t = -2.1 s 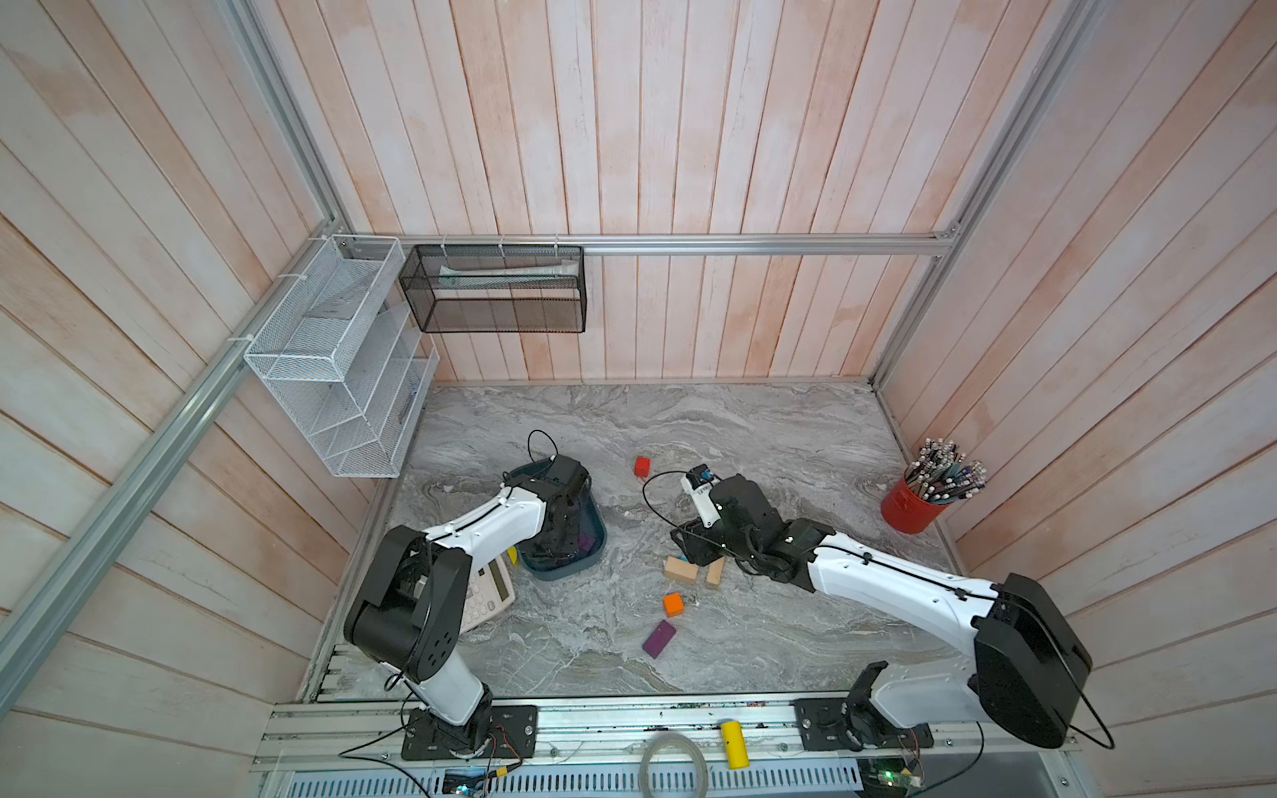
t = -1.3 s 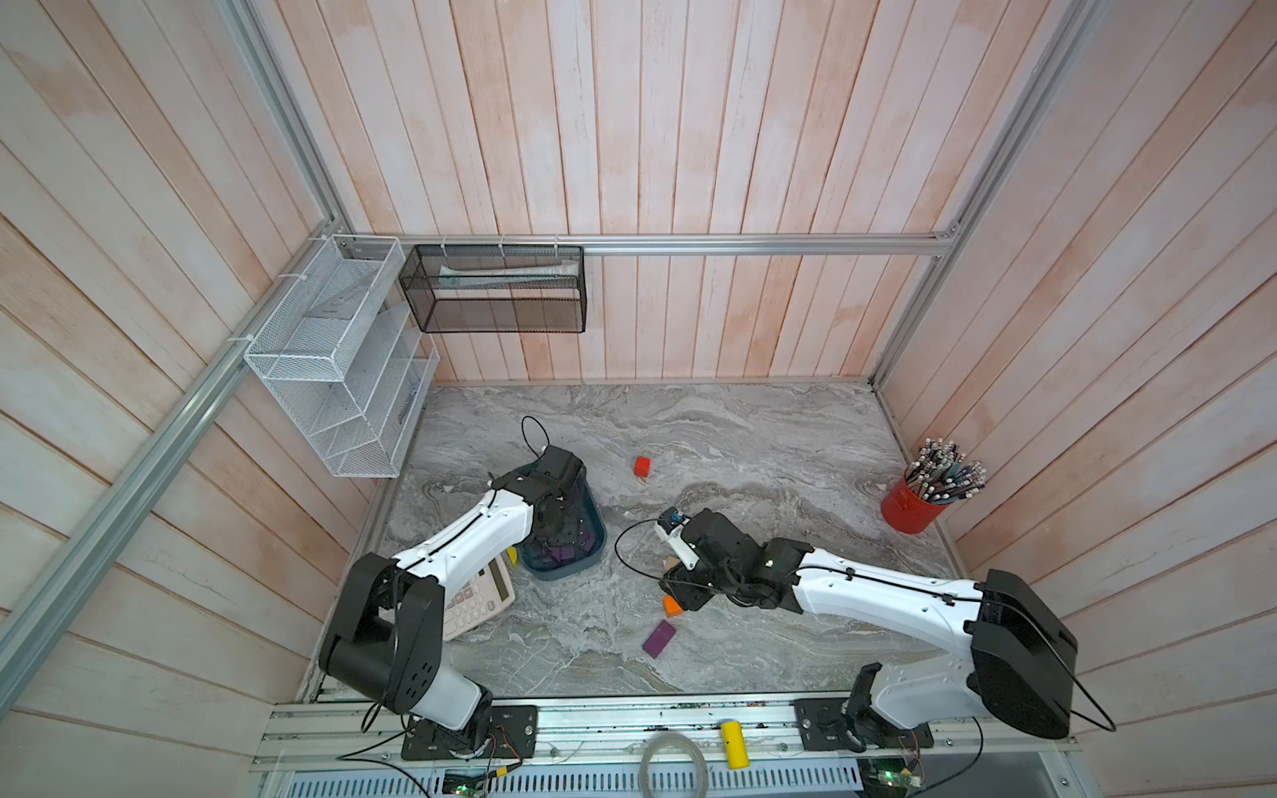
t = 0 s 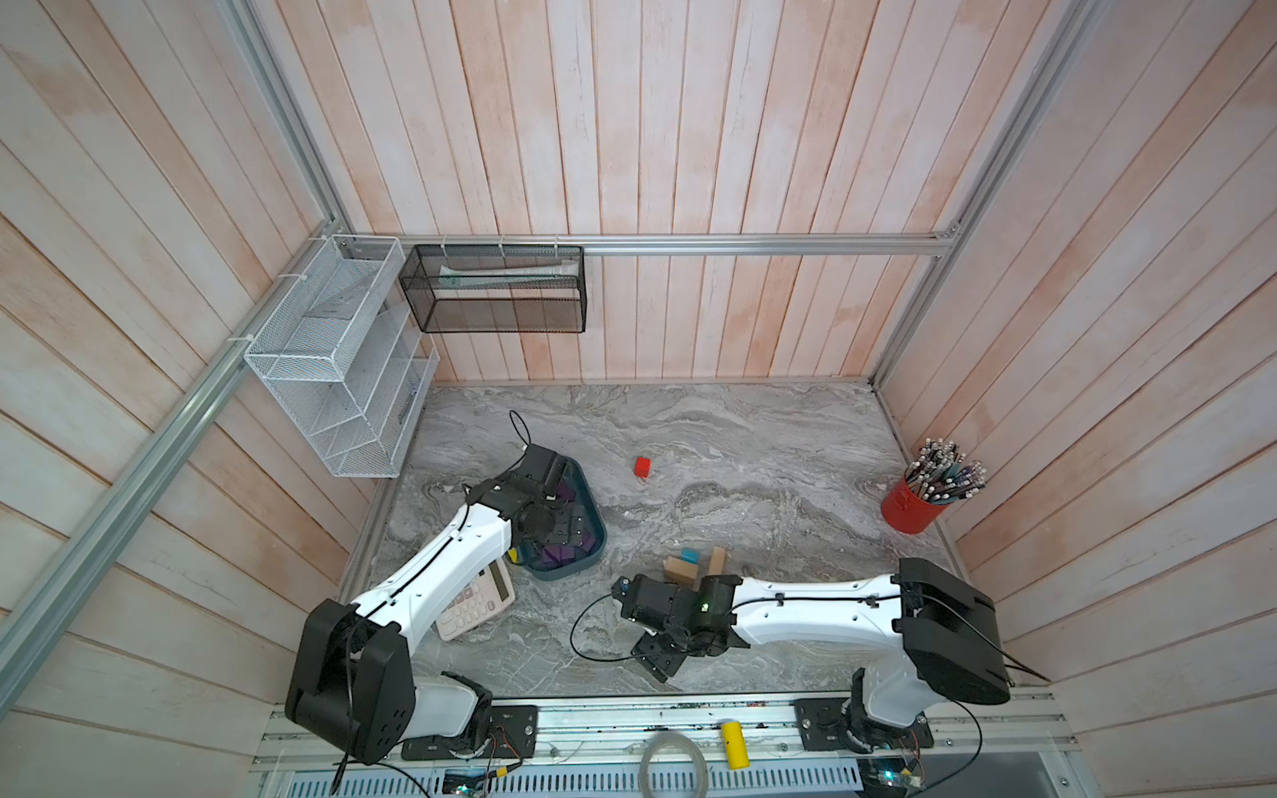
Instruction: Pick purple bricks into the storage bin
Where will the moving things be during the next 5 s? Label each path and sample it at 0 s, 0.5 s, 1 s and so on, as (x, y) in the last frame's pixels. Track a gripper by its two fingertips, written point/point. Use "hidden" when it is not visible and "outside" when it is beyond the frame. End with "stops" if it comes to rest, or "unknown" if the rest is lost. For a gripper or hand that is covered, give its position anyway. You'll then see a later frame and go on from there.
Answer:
robot's left gripper: (525, 528)/(576, 529) (520, 525)/(570, 526) (524, 525)/(573, 526) (523, 526)/(573, 527) (523, 526)/(572, 527) (522, 526)/(571, 526) (516, 524)/(565, 522) (504, 518)/(553, 511) (484, 511)/(533, 498) (469, 513)/(518, 496) (464, 519)/(512, 501)
robot's right gripper: (642, 661)/(666, 628) (645, 659)/(672, 623) (647, 653)/(676, 618) (648, 653)/(676, 620) (645, 653)/(671, 622) (644, 651)/(665, 625) (637, 642)/(658, 616) (618, 613)/(639, 585) (600, 542)/(622, 517) (586, 497)/(606, 474) (570, 494)/(588, 471)

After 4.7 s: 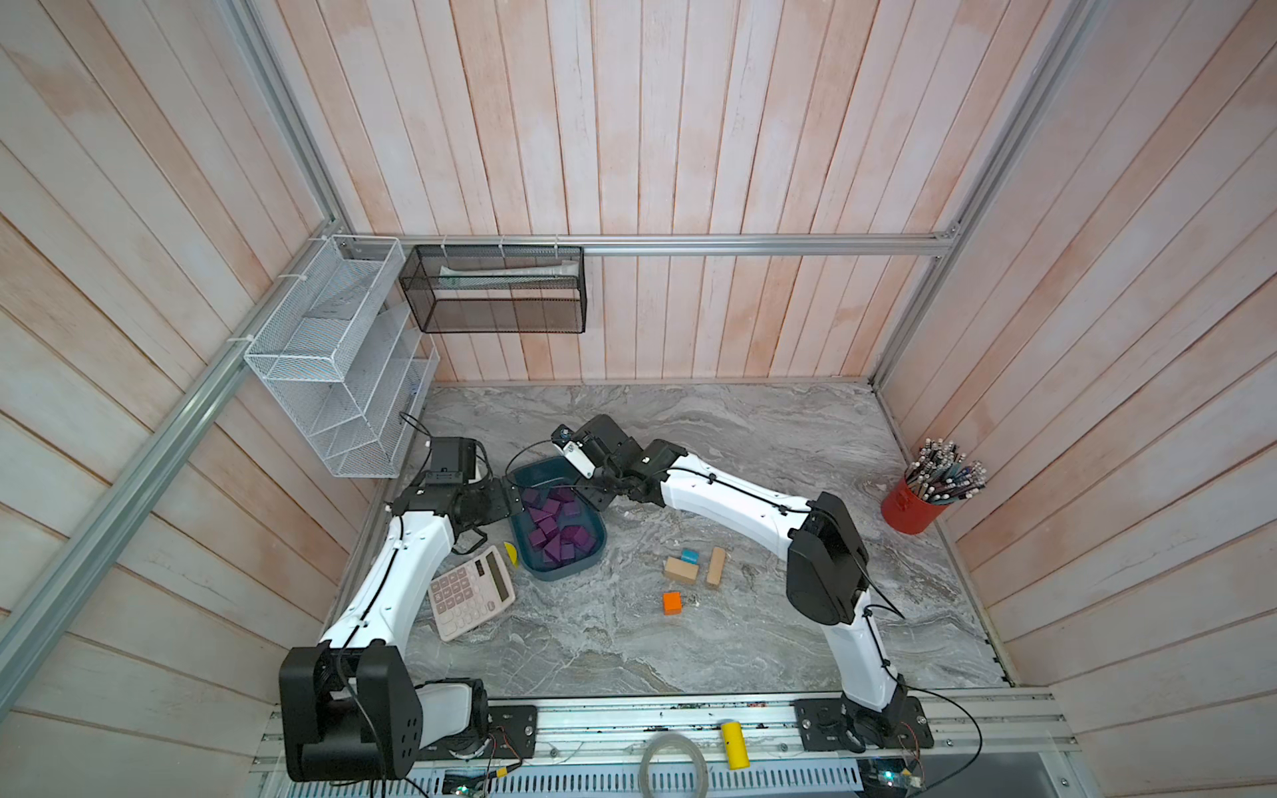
purple rectangular brick: hidden hidden hidden (573, 523) (573, 521) (573, 519) (573, 519) (571, 517) (569, 518) (578, 509) (609, 500)
teal storage bin: (557, 519) (557, 519) (557, 519) (557, 519) (557, 519) (557, 519) (557, 519) (557, 520) (555, 524) (564, 514) (592, 503)
robot's right gripper: (577, 490)/(596, 467) (564, 489)/(582, 466) (560, 497)/(576, 473) (558, 522)/(573, 497) (558, 536)/(577, 503) (569, 504)/(592, 477) (574, 505)/(592, 492) (583, 505)/(590, 501) (581, 501)/(583, 500) (586, 492)/(588, 491) (620, 476)/(622, 476)

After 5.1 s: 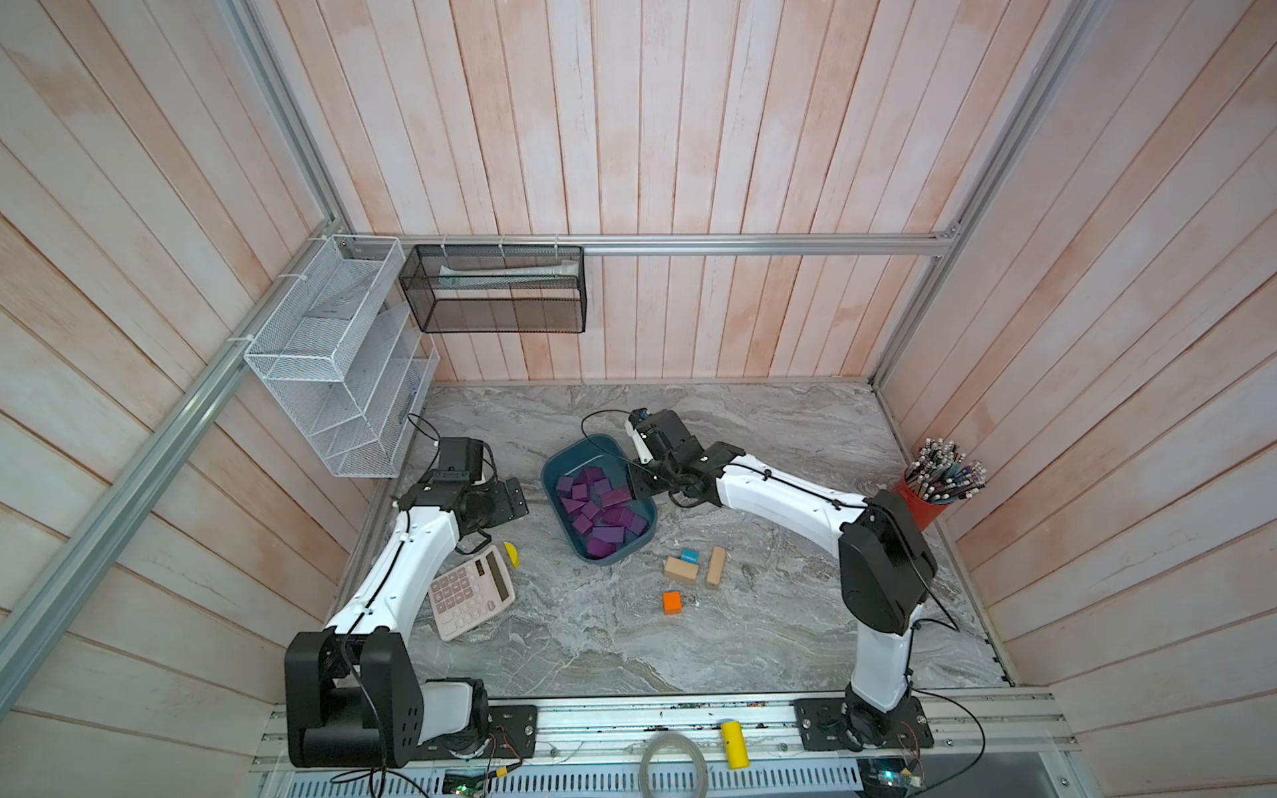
purple rectangular brick: (617, 499) (686, 473) (741, 474) (760, 475) (757, 484) stops
teal storage bin: (599, 501) (674, 469) (731, 469) (750, 469) stops
robot's left gripper: (472, 520)/(520, 503) (476, 523)/(524, 506) (487, 522)/(531, 507) (490, 516)/(534, 504) (479, 497)/(528, 485) (475, 499)/(525, 487) (478, 479)/(530, 470) (484, 469)/(535, 464) (470, 503)/(519, 498) (472, 488)/(520, 485) (467, 485)/(516, 481)
robot's right gripper: (629, 476)/(631, 475) (709, 455)/(712, 455) (773, 464)/(775, 465) (789, 465)/(791, 465) (782, 475)/(785, 476) (775, 470)/(791, 476) (787, 459)/(823, 467) (809, 486)/(850, 491) (814, 495)/(853, 499) (817, 488)/(858, 491) (823, 489)/(864, 495)

